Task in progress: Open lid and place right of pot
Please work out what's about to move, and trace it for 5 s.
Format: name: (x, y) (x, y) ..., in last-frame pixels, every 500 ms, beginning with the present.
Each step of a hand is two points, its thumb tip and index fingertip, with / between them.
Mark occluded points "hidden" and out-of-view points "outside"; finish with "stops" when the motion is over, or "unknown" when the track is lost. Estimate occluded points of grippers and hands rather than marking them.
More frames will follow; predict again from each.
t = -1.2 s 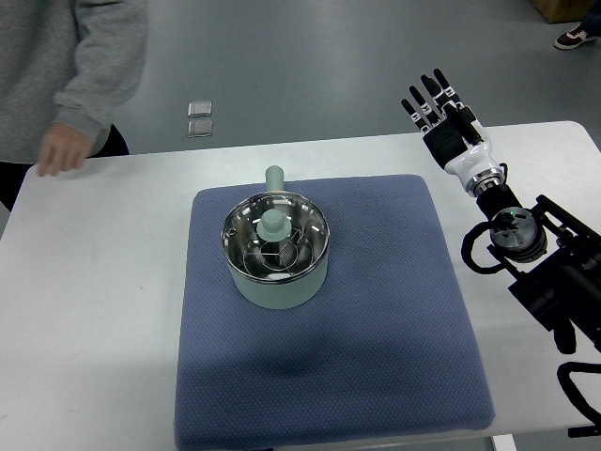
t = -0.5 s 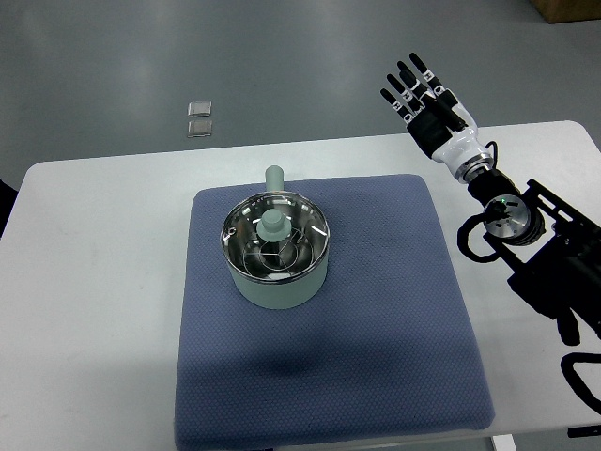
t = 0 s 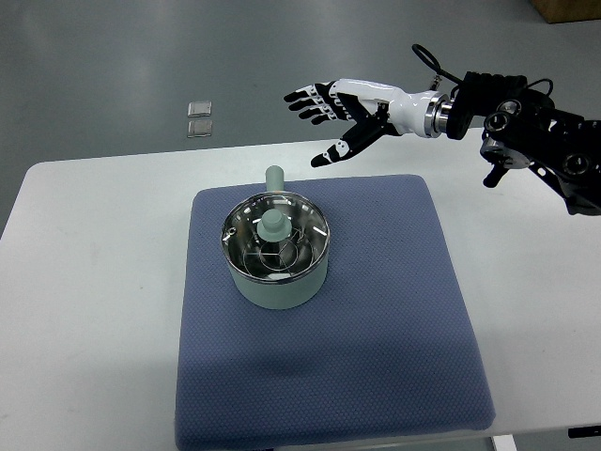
glass lid with green knob: (275, 236) (275, 236) (275, 236) (275, 236) (275, 236) (275, 237) (273, 240) (274, 237) (278, 221) (336, 213) (401, 208)
white and black robot hand: (313, 163)/(285, 99) (296, 194)/(235, 149) (293, 212)/(232, 183) (298, 226)/(243, 211) (299, 228)/(251, 219) (292, 227)/(256, 223) (285, 228)/(254, 226) (286, 225)/(255, 223) (292, 207)/(261, 204) (349, 199)/(320, 194) (413, 195)/(387, 187)

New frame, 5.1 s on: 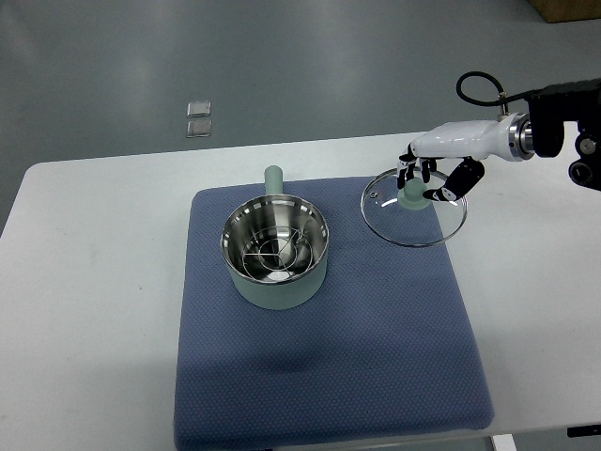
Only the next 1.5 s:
glass lid with green knob: (414, 207) (402, 238) (400, 246) (400, 246)
white and black robot hand: (425, 195)/(400, 186) (414, 227)/(390, 218) (408, 194)/(368, 143) (387, 101)/(398, 53)

